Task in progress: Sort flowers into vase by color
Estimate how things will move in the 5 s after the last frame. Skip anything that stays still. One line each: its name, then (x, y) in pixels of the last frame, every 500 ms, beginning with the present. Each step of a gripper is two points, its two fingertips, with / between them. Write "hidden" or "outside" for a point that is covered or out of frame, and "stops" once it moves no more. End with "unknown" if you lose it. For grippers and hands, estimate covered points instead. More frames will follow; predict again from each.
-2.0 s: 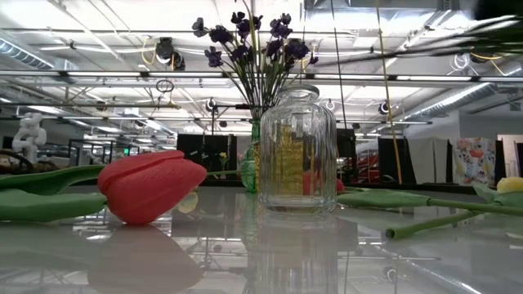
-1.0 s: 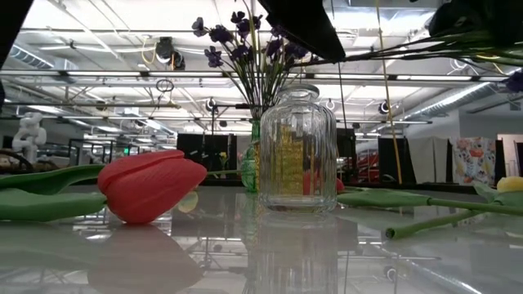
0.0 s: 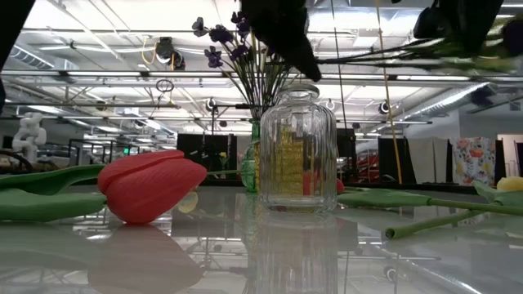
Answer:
purple flower bunch: (448, 56) (413, 69) (357, 3) (325, 3) (305, 3) stops
robot's left gripper: (312, 77)/(312, 77) (265, 56)/(265, 56) outside outside outside outside outside outside outside outside outside
robot's right gripper: (471, 53)/(463, 60) outside/(416, 15) outside outside outside outside outside outside outside outside outside

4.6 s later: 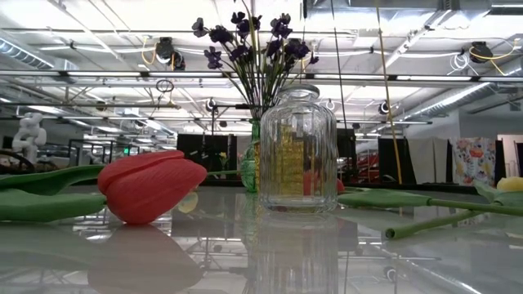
purple flower bunch: (305, 3) (304, 5) (303, 7) (302, 8) (296, 9) (290, 10) (286, 15) (283, 23) (280, 32) stops
robot's left gripper: outside outside outside outside outside outside (300, 4)/(301, 4) (295, 19)/(295, 19) (288, 32)/(289, 32) stops
robot's right gripper: outside outside outside outside outside outside outside outside outside outside outside/(307, 1)

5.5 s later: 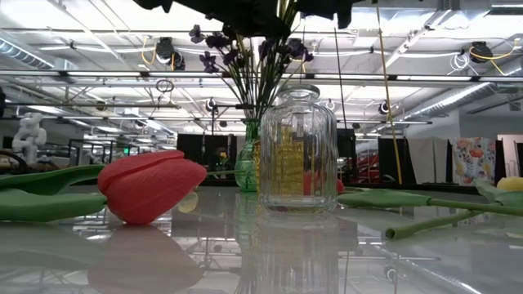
purple flower bunch: (278, 34) (278, 34) (279, 34) (278, 35) (271, 37) (267, 39) (268, 39) (278, 39) (279, 37) stops
purple flower bunch: (248, 68) (248, 68) (247, 68) (245, 68) (238, 69) (227, 70) (225, 70) (225, 66) (225, 65) (229, 65) (231, 65)
green glass vase: (253, 159) (253, 159) (252, 159) (250, 159) (240, 159) (228, 160) (226, 160) (233, 159) (233, 159) (239, 159) (240, 159)
robot's left gripper: (287, 30)/(289, 30) (280, 17)/(289, 15) outside (216, 40)/(229, 39) (201, 89)/(216, 90) (191, 95)/(205, 99) (198, 124)/(208, 130) (210, 132)/(216, 134) (219, 143)/(224, 143) (227, 152)/(232, 153) (231, 148)/(236, 147)
robot's right gripper: outside/(292, 7) (286, 2)/(286, 2) (286, 3)/(286, 3) outside (272, 27)/(272, 27) (271, 30)/(271, 30) (278, 23)/(278, 23) (284, 14)/(284, 14) (283, 9)/(283, 9) (283, 9)/(283, 9) (282, 3)/(282, 3)

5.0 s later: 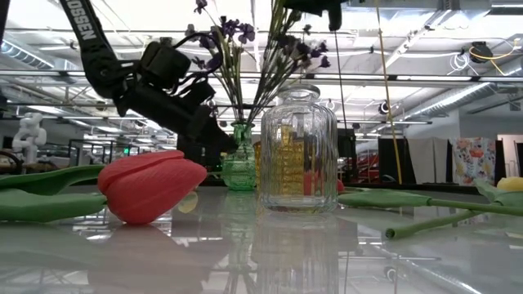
purple flower bunch: (282, 35) (270, 41) (265, 47) (261, 53) (260, 57) (261, 60) (262, 60) stops
robot's left gripper: (231, 148)/(236, 147) (233, 147)/(238, 146) (233, 146)/(238, 146) (234, 146)/(238, 146) (235, 146)/(238, 145) (236, 145)/(239, 144) (237, 145)/(240, 144) (237, 145)/(240, 144) (237, 144)/(240, 143) (228, 141)/(231, 140) (192, 117)/(190, 108)
robot's right gripper: (282, 3)/(282, 3) (272, 16)/(272, 16) (262, 31)/(262, 31) (258, 45)/(258, 45) (260, 56)/(260, 56) (261, 62)/(261, 63) (262, 60)/(267, 67) (278, 39)/(286, 53) outside/(314, 18) (352, 20)/(352, 36) (354, 104)/(358, 104)

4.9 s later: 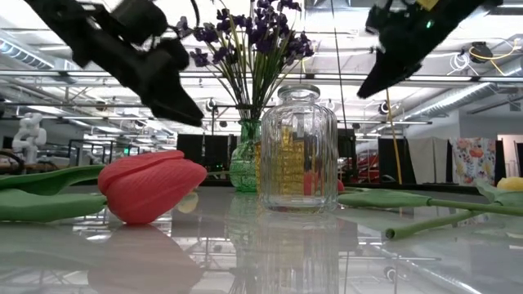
tulip with green stem: (347, 189) (347, 189) (347, 189) (347, 189) (347, 189) (348, 188) (355, 179) (373, 125) (396, 46) (397, 12) (383, 8)
robot's left gripper: (199, 123)/(200, 116) (157, 82)/(151, 75) (136, 82)/(131, 75) (165, 79)/(162, 75) (174, 82)/(173, 80) (176, 85)/(175, 83) (176, 85)/(175, 83) (176, 84)/(175, 82) (183, 70)/(182, 67) (195, 41)/(194, 37) (210, 1)/outside
robot's right gripper: (357, 96)/(360, 97) (372, 132)/(373, 131) (354, 131)/(354, 131) (359, 167)/(363, 164) (347, 180)/(350, 179) (351, 189)/(353, 188) (361, 189)/(361, 189) (370, 132)/(370, 132) (386, 35)/(386, 35) outside outside

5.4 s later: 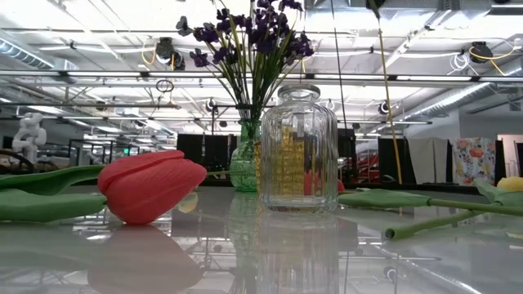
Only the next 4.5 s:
tulip with green stem: (373, 5) (344, 5) (340, 5) (340, 5) (340, 6) (334, 8) (306, 18) (285, 23) (267, 26) (248, 29)
robot's left gripper: outside outside outside outside outside outside outside outside (251, 15)/(251, 14) (256, 35)/(256, 34)

